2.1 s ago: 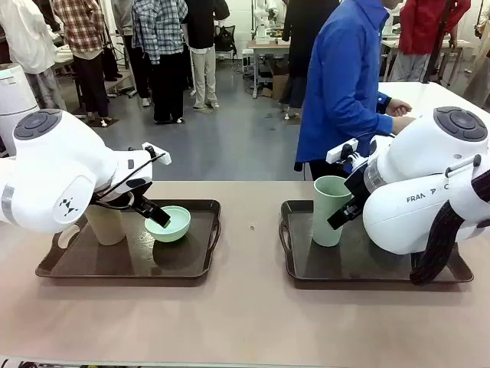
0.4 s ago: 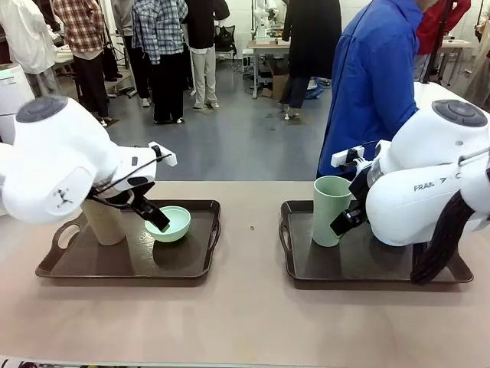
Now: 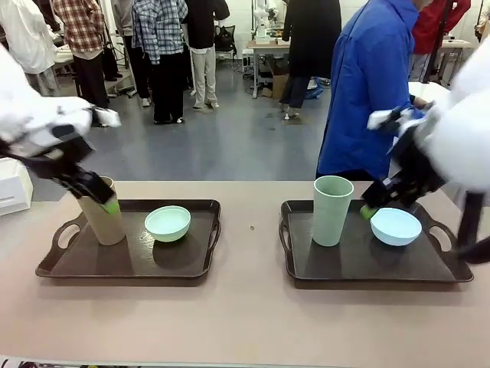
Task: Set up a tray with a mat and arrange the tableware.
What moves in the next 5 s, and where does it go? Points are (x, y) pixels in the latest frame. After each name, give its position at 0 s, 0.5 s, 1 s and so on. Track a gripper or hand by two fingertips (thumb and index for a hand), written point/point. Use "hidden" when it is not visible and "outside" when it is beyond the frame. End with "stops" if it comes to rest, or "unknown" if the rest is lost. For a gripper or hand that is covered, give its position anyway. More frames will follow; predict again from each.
teal cloth mat: hidden (433, 99) (411, 107) (384, 113) (356, 120) (322, 126) (321, 138) (337, 150) (345, 153) (351, 155) (351, 155)
hand on the left: outside (446, 97)/(452, 107) (419, 106)/(426, 113) (383, 110)/(385, 118) (348, 113)/(344, 122) (308, 118)/(300, 126) (305, 130)/(297, 137) (318, 141)/(309, 148) (323, 145)/(314, 152) (327, 145)/(319, 153) (328, 145)/(319, 153)
hand on the right: (426, 102)/(428, 107) (427, 84)/(433, 90) (413, 95)/(415, 101) (389, 102)/(391, 107) (365, 108)/(368, 113) (334, 115)/(339, 121) (337, 127)/(343, 133) (355, 140)/(361, 145) (367, 145)/(373, 150) (374, 146)/(380, 151) (375, 147)/(381, 151)
robot's left gripper: (116, 211)/(88, 196) (56, 168)/(42, 184) (23, 143)/(33, 174) (45, 154)/(46, 183) (40, 157)/(42, 187) stops
robot's right gripper: (400, 207)/(364, 217) outside/(485, 140) outside (487, 239)/(480, 217) outside/(482, 223) stops

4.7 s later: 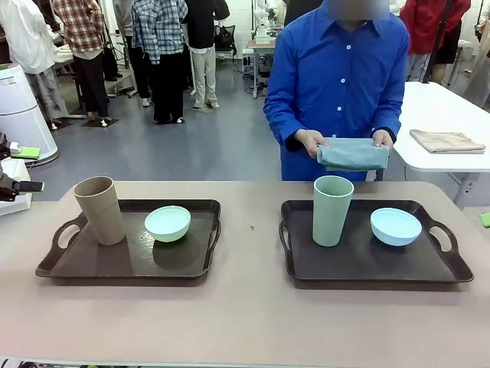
teal cloth mat: (353, 155) (350, 155) (337, 152) (331, 149) (332, 146) (329, 145) (332, 144) (337, 144) (330, 143) (326, 141) (328, 137)
hand on the left: (328, 145)/(320, 153) (327, 146)/(318, 153) (316, 140)/(307, 149) (316, 129)/(305, 138) (328, 115)/(317, 125) (337, 113)/(328, 123) (339, 113)/(335, 122) (340, 109)/(336, 120) (337, 108)/(330, 118) (332, 109)/(324, 118) (321, 106)/(315, 113)
hand on the right: (376, 146)/(382, 151) (374, 147)/(380, 152) (361, 143)/(367, 148) (357, 143)/(363, 150) (357, 139)/(359, 149) (351, 123)/(349, 134) (354, 112)/(352, 124) (356, 108)/(353, 118) (344, 107)/(341, 120) (340, 105)/(335, 118) (351, 106)/(346, 116)
robot's left gripper: (39, 157)/(42, 187) (39, 157)/(42, 187) (38, 156)/(42, 187) (36, 120)/(36, 145) (95, 84)/(80, 80) (184, 107)/(173, 76) (207, 107)/(193, 73) (205, 97)/(191, 64) (276, 102)/(268, 77) (261, 156)/(264, 136) (290, 169)/(288, 146)
robot's right gripper: outside/(482, 223) outside/(482, 224) outside/(483, 224) outside outside outside/(471, 192) outside/(456, 194) outside/(458, 192) (458, 204)/(424, 202) (453, 215)/(420, 213) (440, 222)/(409, 219)

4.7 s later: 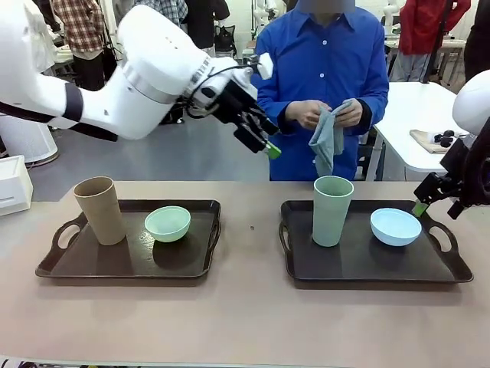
tall green cup: (332, 211) (332, 211) (332, 211) (332, 211) (332, 211) (332, 211) (335, 211) (335, 211) (334, 201) (330, 179) (324, 157)
light blue bowl: (396, 226) (396, 226) (396, 226) (396, 226) (396, 226) (396, 226) (396, 226) (395, 226) (396, 222) (404, 215) (416, 203)
teal cloth mat: (327, 140) (328, 134) (330, 129) (331, 127) (333, 130) (334, 134) (339, 129) (338, 128) (327, 132) (324, 135) (322, 138)
hand on the left: (331, 110)/(323, 118) (315, 103)/(309, 110) (300, 96)/(295, 103) (298, 90)/(295, 97) (317, 85)/(316, 93) (335, 80)/(336, 90) (332, 97)/(331, 104) (326, 95)/(325, 102) (328, 87)/(324, 94) (328, 93)/(323, 100) (327, 97)/(322, 105)
hand on the right: (343, 103)/(336, 114) (357, 107)/(352, 118) (371, 111)/(369, 121) (373, 109)/(371, 119) (356, 100)/(352, 108) (339, 90)/(333, 97) (352, 85)/(347, 91) (363, 93)/(361, 98) (357, 103)/(360, 110) (347, 101)/(345, 110) (340, 100)/(332, 110)
robot's left gripper: (275, 154)/(274, 132) (291, 182)/(289, 159) (300, 199)/(299, 177) (312, 205)/(311, 184) (321, 209)/(320, 188) (324, 219)/(324, 199) (332, 223)/(332, 210) (331, 223)/(330, 206) (332, 218)/(332, 215) (331, 213)/(329, 196) (320, 171)/(316, 154)
robot's right gripper: (450, 217)/(418, 214) (432, 226)/(402, 223) (424, 222)/(394, 221) (426, 219)/(395, 218) (427, 220)/(397, 219) (428, 221)/(397, 220) (421, 224)/(402, 223) (416, 226)/(403, 226) (410, 226)/(409, 225) (410, 227)/(409, 227) (435, 200)/(434, 200)

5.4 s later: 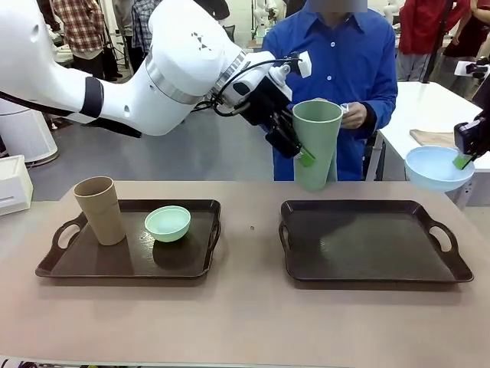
tall green cup: (315, 144) (315, 150) (316, 149) (316, 148) (316, 148) (316, 148) (316, 148) (316, 154) (317, 159) (317, 165) (322, 181)
light blue bowl: (439, 169) (439, 169) (439, 169) (439, 169) (439, 169) (439, 169) (439, 169) (435, 173) (432, 177) (429, 181) (420, 196)
teal cloth mat: (325, 143) (341, 146) (350, 173) (360, 204) (369, 236) (373, 252) stops
hand on the left: (325, 100)/(322, 109) outside outside (282, 209)/(287, 222) (285, 237)/(289, 251) (277, 224)/(275, 235) (278, 195)/(273, 202) outside outside outside outside
hand on the right: (346, 106)/(341, 116) (387, 103)/(381, 113) (426, 155)/(426, 165) (465, 207)/(470, 217) (477, 239)/(485, 249) (452, 226)/(462, 237) (407, 192)/(417, 194) (386, 185)/(395, 188) (366, 177)/(373, 181) (346, 170)/(351, 175) (346, 169)/(350, 175)
robot's left gripper: (311, 161)/(309, 141) (311, 166)/(309, 147) (312, 164)/(309, 145) (312, 164)/(309, 145) (312, 164)/(309, 145) (312, 164)/(309, 145) (312, 164)/(310, 145) (312, 164)/(310, 145) (312, 165)/(310, 146) (313, 180)/(312, 162) (317, 197)/(319, 179)
robot's right gripper: (458, 168)/(457, 168) (458, 168)/(456, 168) (458, 168)/(456, 168) (458, 168)/(456, 168) (458, 168)/(456, 168) (458, 168)/(456, 168) (458, 168)/(456, 168) (458, 168)/(456, 168) (458, 168)/(456, 168) (447, 180)/(446, 180) (436, 195)/(434, 195)

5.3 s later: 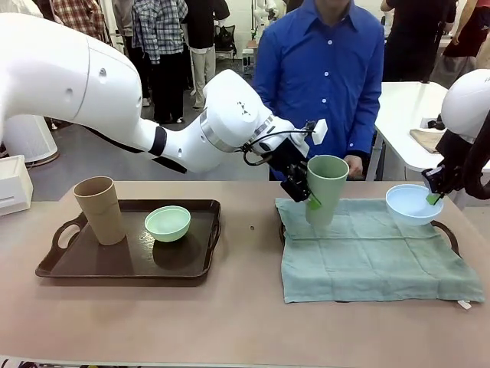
tall green cup: (325, 191) (325, 199) (329, 205) stops
light blue bowl: (414, 205) (410, 218) (407, 226) stops
beige cloth mat: (446, 142) (446, 142) (446, 142) (446, 142) (446, 142) (437, 139) (428, 136) (420, 133) (393, 131) (367, 130) (333, 136)
hand on the left: outside outside (321, 165)/(317, 172) (374, 149)/(373, 156) (422, 139)/(418, 144) (423, 129)/(420, 134) (424, 118)/(422, 125) (426, 108)/(423, 115) (401, 103)/(399, 110) (377, 97)/(375, 104) (340, 99)/(337, 105)
hand on the right: (345, 169)/(350, 176) (329, 161)/(335, 167) (343, 150)/(347, 158) (371, 127)/(379, 132) (389, 120)/(397, 122) (397, 116)/(404, 120) (405, 113)/(411, 118) (413, 110)/(418, 116) (396, 107)/(398, 114) (378, 103)/(379, 113) (341, 105)/(337, 112)
robot's left gripper: (317, 205)/(321, 186) (318, 212)/(322, 193) (322, 219)/(326, 198) (320, 220)/(323, 199) (304, 226)/(302, 209) (267, 201)/(254, 187) (238, 167)/(214, 153) (231, 159)/(205, 144) (231, 159)/(206, 144) (232, 159)/(206, 144) (207, 143)/(183, 133)
robot's right gripper: (432, 202)/(431, 202) (428, 216)/(427, 216) (430, 221)/(414, 223) (434, 220)/(417, 222) (455, 200)/(436, 202) (470, 178)/(450, 180) outside/(467, 174) outside/(486, 177) outside/(484, 174) stops

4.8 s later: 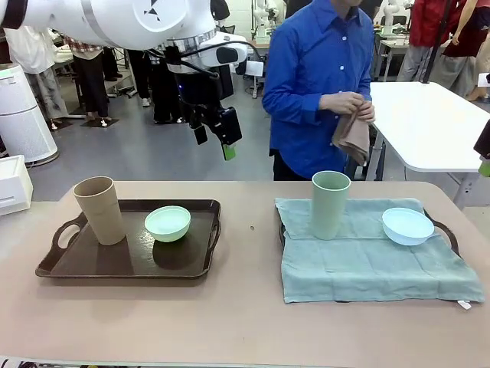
beige cloth mat: (352, 136) (303, 136) (264, 133) (223, 142) (200, 149) (180, 150) (182, 147) (188, 148) (180, 149) (177, 150) (183, 149)
hand on the left: (363, 97)/(361, 104) (305, 102)/(301, 107) (255, 104)/(251, 110) (215, 104)/(217, 112) (197, 110)/(194, 116) (182, 111)/(178, 118) (170, 114)/(167, 119) (175, 115)/(170, 121) (166, 118)/(161, 124) (161, 119)/(157, 124) (167, 118)/(162, 123)
hand on the right: (363, 105)/(358, 113) (308, 105)/(304, 112) (262, 105)/(260, 111) (220, 113)/(216, 119) (197, 127)/(193, 132) (175, 133)/(169, 137) (176, 135)/(170, 140) (183, 136)/(176, 142) (175, 138)/(169, 144) (171, 138)/(164, 145) (177, 135)/(171, 141)
robot's left gripper: (228, 155)/(202, 141) (157, 132)/(139, 131) (98, 109)/(99, 123) (72, 96)/(87, 122) (77, 84)/(82, 127) (31, 117)/(30, 165) (25, 124)/(22, 172) (9, 122)/(8, 171) outside outside outside
robot's right gripper: outside/(484, 175) outside/(479, 167) outside outside outside outside outside outside outside outside outside

